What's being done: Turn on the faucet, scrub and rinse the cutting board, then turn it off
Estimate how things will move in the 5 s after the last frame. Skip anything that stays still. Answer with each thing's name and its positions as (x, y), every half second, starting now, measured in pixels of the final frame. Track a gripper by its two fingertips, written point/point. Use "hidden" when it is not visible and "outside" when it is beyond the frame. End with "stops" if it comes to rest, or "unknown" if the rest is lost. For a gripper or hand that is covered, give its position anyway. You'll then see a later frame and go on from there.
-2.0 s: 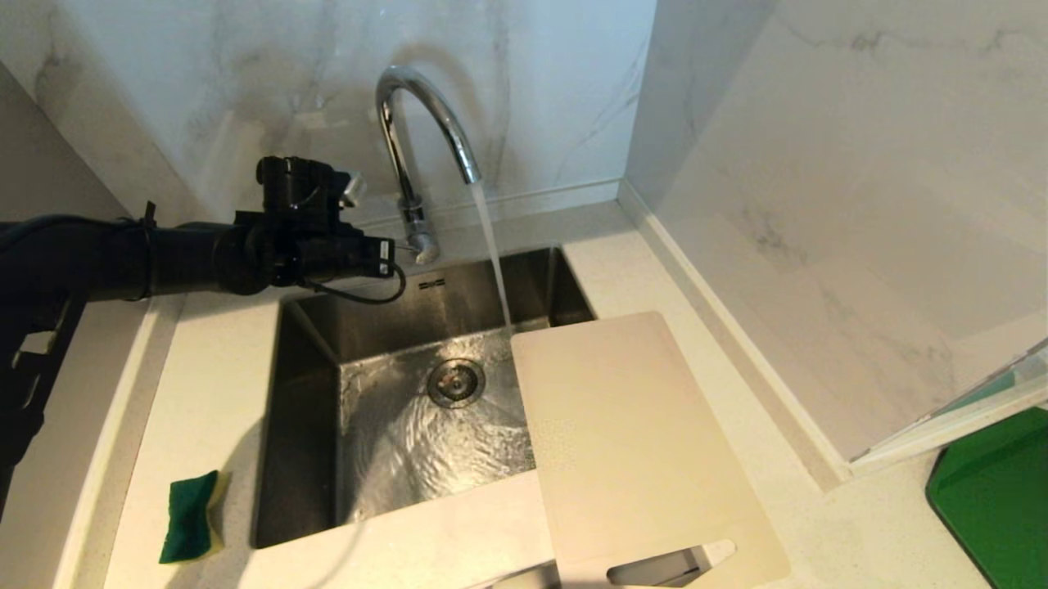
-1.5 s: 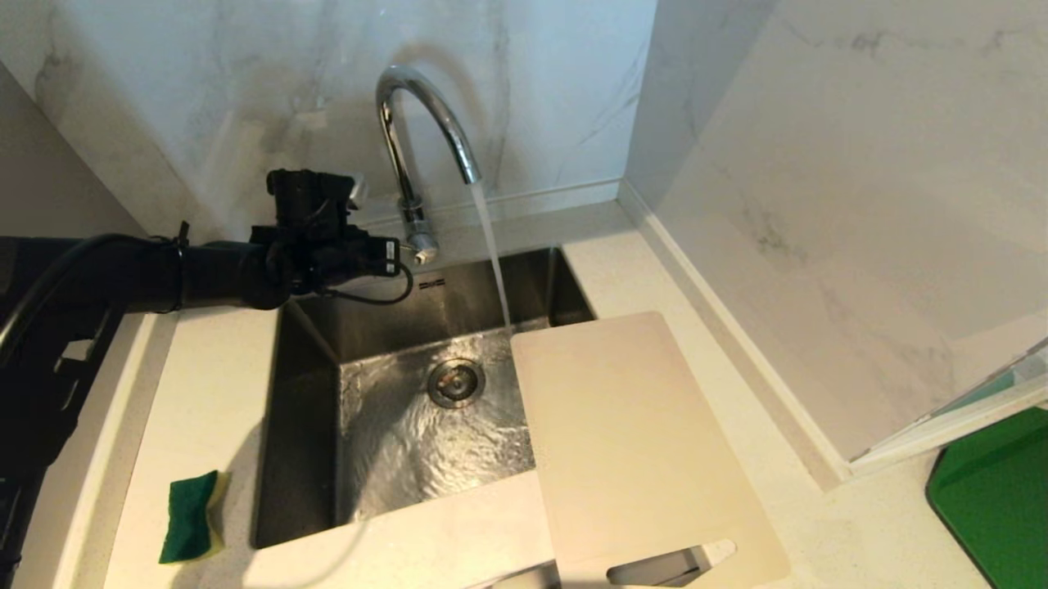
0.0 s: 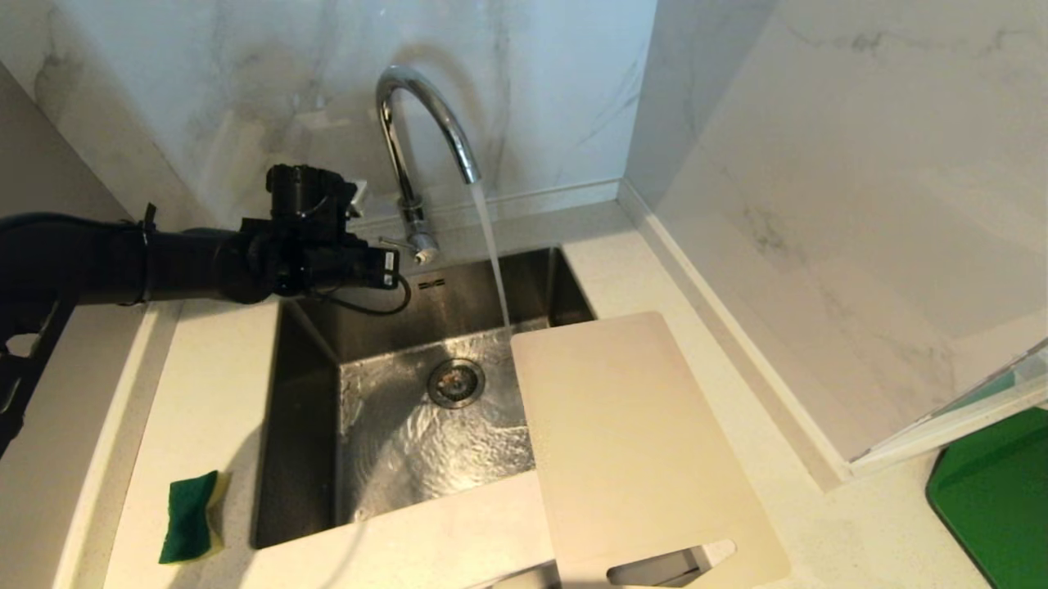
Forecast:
robot's left gripper: (385, 264)/(386, 264) (387, 251)/(388, 251) (386, 250)/(387, 250) (388, 245)/(389, 245) (381, 247)/(382, 247) (385, 256)/(387, 256) (394, 253)/(395, 253) (394, 241)/(395, 241) (393, 234)/(394, 234) (388, 235)/(389, 235) (380, 232)/(381, 232)

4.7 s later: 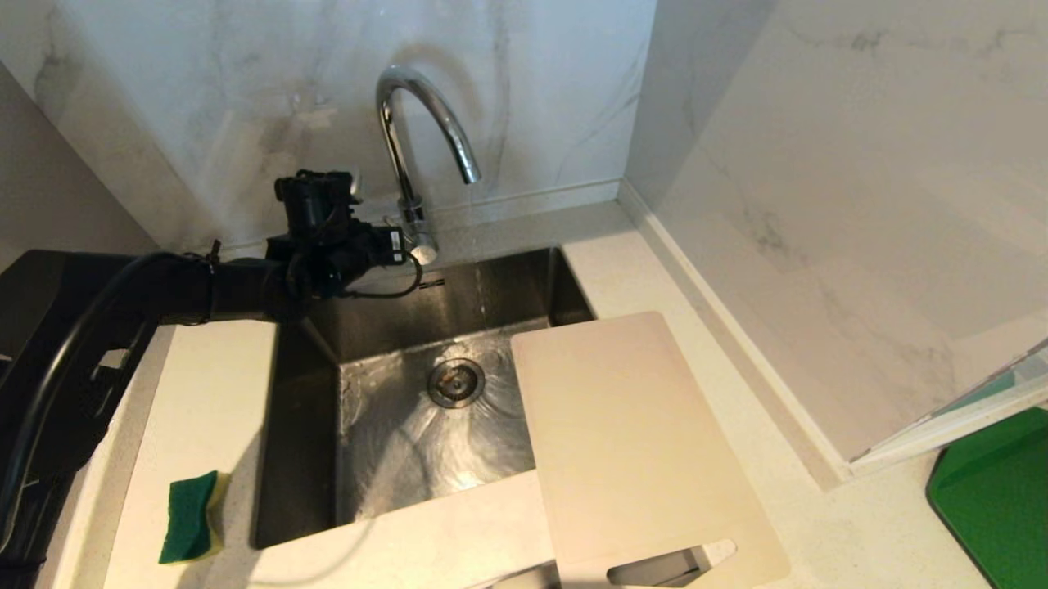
robot's left gripper: (386, 232)/(387, 232) (371, 244)/(372, 244) (325, 258)/(326, 258) (371, 235)/(372, 235) (387, 230)/(388, 230) (390, 231)/(392, 231) (395, 231)/(396, 230) (387, 234)/(389, 234) (388, 252)/(389, 252) (408, 235)/(409, 235) (401, 230)/(402, 230)

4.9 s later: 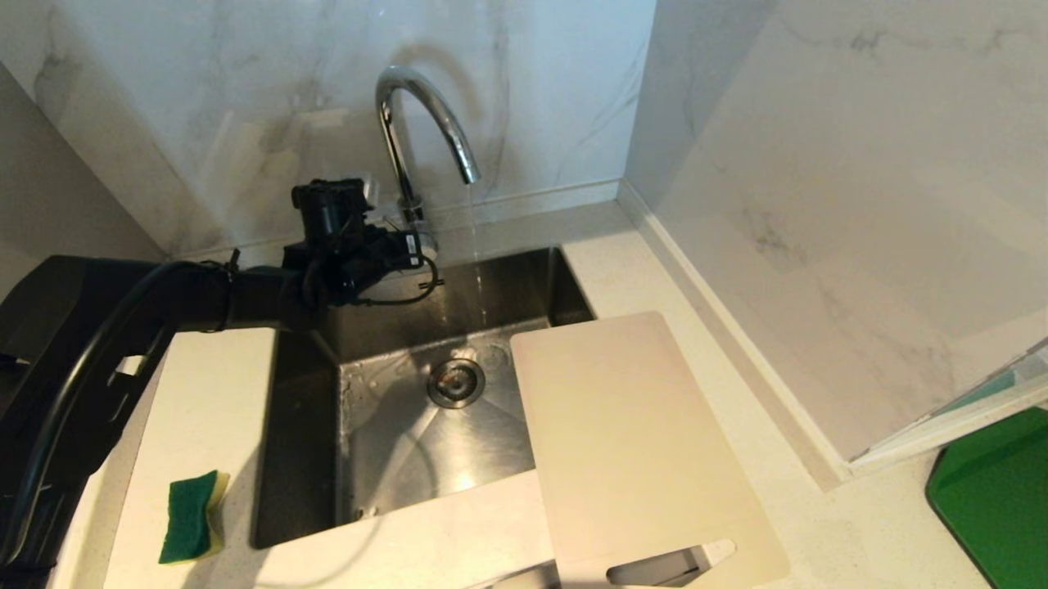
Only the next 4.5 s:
robot's left gripper: (404, 237)/(405, 237) (391, 227)/(392, 227) (388, 225)/(389, 225) (382, 185)/(383, 185) (310, 213)/(312, 213) (146, 290)/(147, 290) (88, 404)/(89, 404) (98, 520)/(100, 520) outside outside

